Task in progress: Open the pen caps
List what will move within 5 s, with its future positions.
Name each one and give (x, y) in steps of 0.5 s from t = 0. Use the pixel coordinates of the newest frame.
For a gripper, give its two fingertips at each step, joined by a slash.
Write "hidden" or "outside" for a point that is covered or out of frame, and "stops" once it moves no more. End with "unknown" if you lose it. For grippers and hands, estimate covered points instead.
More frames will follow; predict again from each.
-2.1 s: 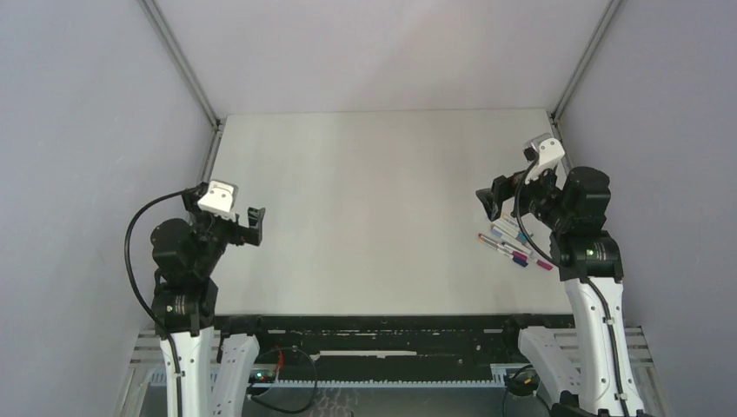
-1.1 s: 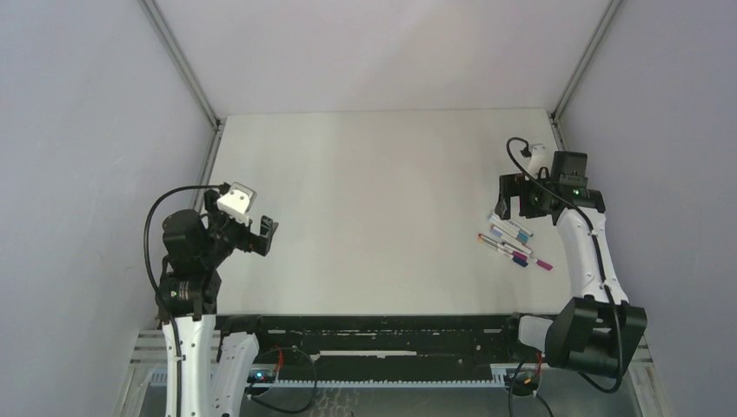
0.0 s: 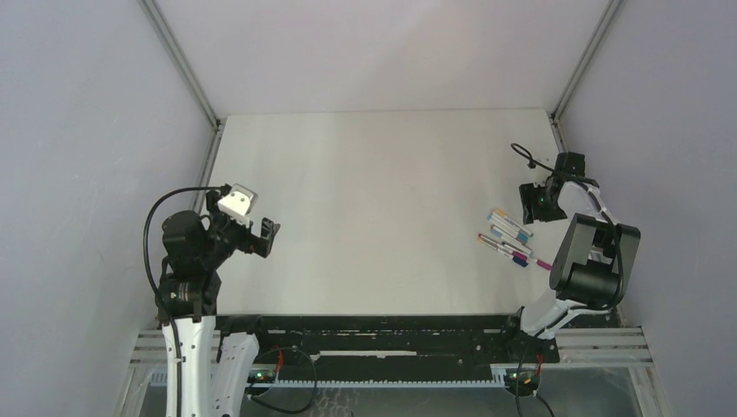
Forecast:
white marker body: (516, 223) (516, 223) (517, 223) (518, 222) (518, 220) (513, 219) (507, 218) (490, 199) (453, 183) (408, 201) (395, 221)
yellow pen cap: (499, 213) (499, 213) (501, 212) (501, 210) (501, 208) (498, 206) (495, 202) (478, 183) (437, 166) (391, 190) (376, 208)
robot's left gripper: (246, 206)/(279, 223) (246, 206)/(279, 223) (246, 206)/(279, 224) (246, 206)/(279, 224) (246, 206)/(279, 224) (246, 206)/(279, 224) (246, 206)/(279, 224) (247, 205)/(280, 222) (267, 180)/(297, 200) (322, 172)/(340, 200) (353, 183)/(361, 211)
robot's right gripper: (524, 222)/(543, 219) (520, 221)/(537, 218) (516, 224)/(533, 221) (515, 225)/(530, 222) (511, 219)/(521, 217) (506, 216)/(509, 215) (501, 214)/(503, 213) (493, 188)/(495, 186) (443, 178)/(445, 176) (401, 198)/(403, 195) (387, 218)/(388, 215)

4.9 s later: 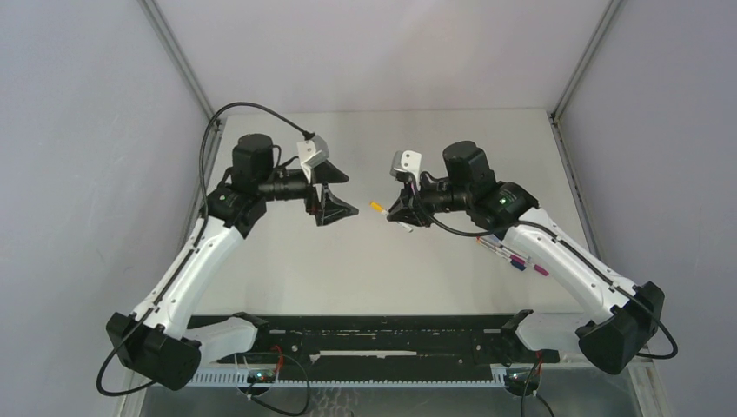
white marker body: (395, 220) (392, 228) (391, 230) (390, 232) (388, 235) (384, 235) (379, 225) (375, 232) (390, 226) (397, 218) (401, 214)
yellow pen cap: (377, 207) (373, 215) (373, 217) (374, 220) (372, 222) (369, 221) (364, 212) (356, 217) (346, 198) hidden hidden
robot's left gripper: (351, 181)/(359, 210) (377, 207)/(379, 227) (377, 217)/(378, 221) (377, 221)/(377, 221) (375, 224)/(375, 224) (372, 222)/(372, 222) (367, 211)/(367, 211) (358, 218)/(358, 218) (349, 195)/(349, 195) (318, 170)/(318, 170) (297, 156)/(297, 156)
robot's right gripper: (387, 217)/(388, 214) (384, 226)/(384, 223) (382, 229)/(383, 226) (382, 231)/(383, 224) (377, 237)/(379, 227) (376, 233)/(376, 232) (372, 221)/(372, 219) (365, 227)/(365, 226) (384, 226)/(384, 225) (394, 216)/(394, 215) (396, 213)/(397, 212)

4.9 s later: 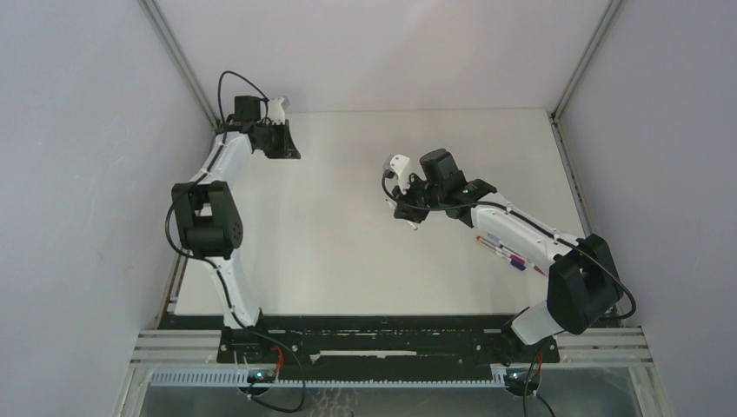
white marker body: (401, 214) (401, 214) (401, 214) (401, 215) (401, 215) (401, 214) (401, 213) (403, 203) (411, 182) (417, 177) (418, 173)
yellow pen cap: hidden hidden (290, 175) (290, 175) (290, 175) (297, 178) (304, 180) (309, 182) stops
robot's left gripper: (299, 156)/(299, 156) (292, 164)/(292, 164) (292, 174)/(292, 174) (288, 175)/(295, 174) (288, 175)/(293, 174) (287, 172)/(291, 171) (281, 173)/(290, 170) (268, 171)/(291, 167) (255, 180)/(284, 180) (246, 199)/(276, 201) (244, 197)/(275, 200)
robot's right gripper: (396, 213)/(397, 212) (397, 213)/(397, 212) (396, 214)/(397, 213) (396, 214)/(396, 213) (396, 215)/(396, 214) (395, 215)/(396, 214) (395, 216)/(396, 215) (398, 199)/(399, 198) (409, 178)/(410, 176) (414, 174)/(414, 173) (415, 175)/(416, 172)

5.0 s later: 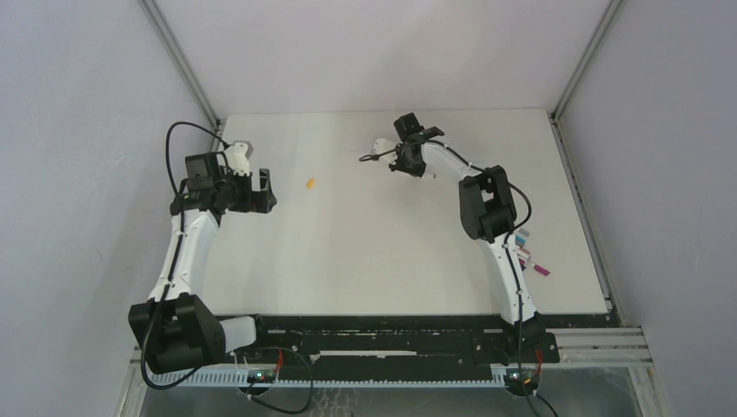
robot's right gripper: (415, 175)/(415, 172) (413, 176)/(415, 168) (421, 174)/(430, 152) (462, 208)/(477, 189) (483, 250)/(493, 240) (486, 250)/(492, 244) (487, 249)/(493, 243) (488, 249)/(494, 242) (484, 251)/(491, 244) stops

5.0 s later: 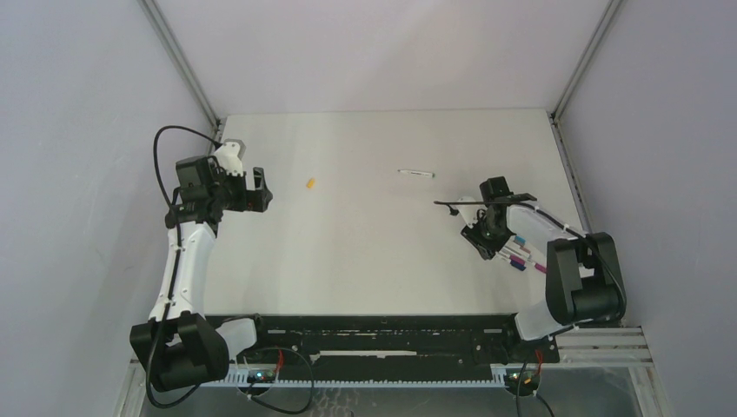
white marker with dark blue cap: (501, 255) (500, 256) (482, 260) (446, 214) (419, 180) (414, 172) (416, 168) (416, 168) (412, 170) (385, 182) (371, 208)
robot's left gripper: (240, 191)/(271, 195) (240, 191)/(271, 195) (245, 196)/(275, 200) (271, 181)/(298, 192) (330, 156)/(351, 177) (375, 173)/(391, 187) (401, 191)/(408, 202) (410, 202)/(411, 205) (409, 204)/(409, 204) (369, 207)/(369, 207) (345, 227)/(345, 227)
robot's right gripper: (483, 257)/(490, 248) (483, 256)/(486, 252) (467, 253)/(468, 252) (424, 181)/(425, 180) (412, 149)/(412, 149) (417, 152)/(417, 153) (419, 150)/(419, 150) (418, 151)/(418, 151) (419, 153)/(420, 152) (436, 149)/(444, 139) (393, 197)/(397, 181)

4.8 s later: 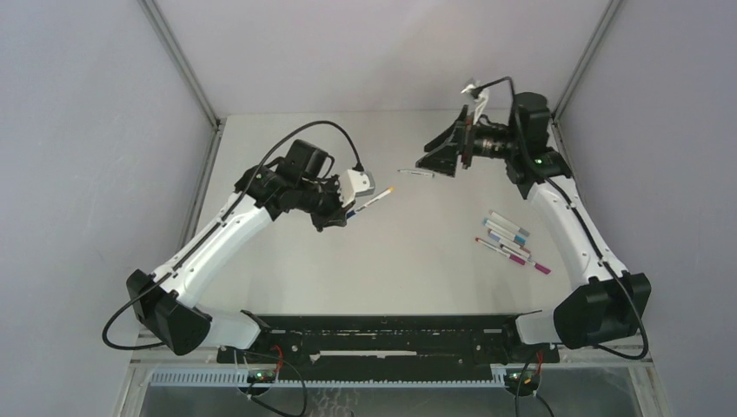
white marker with dark blue cap: (368, 203) (372, 217) (373, 232) (374, 235) (376, 235) (379, 232) (380, 229) (380, 226) (378, 222) (375, 222) (373, 224)
robot's left gripper: (346, 222)/(346, 222) (347, 243)/(347, 243) (349, 250)/(349, 250) (349, 250)/(349, 250) (349, 252)/(349, 252) (354, 242)/(355, 251) (357, 244)/(357, 247) (358, 234)/(358, 234) (355, 226)/(355, 226) (349, 236)/(349, 236) (350, 234)/(350, 234)
robot's right gripper: (415, 164)/(422, 149) (386, 224)/(387, 206) (387, 241)/(385, 226) (385, 242)/(384, 230) (383, 237)/(383, 235) (387, 231)/(386, 229) (386, 230)/(386, 229) (390, 221)/(390, 219) (388, 215)/(388, 214) (382, 224)/(382, 223) (381, 223)/(381, 222)

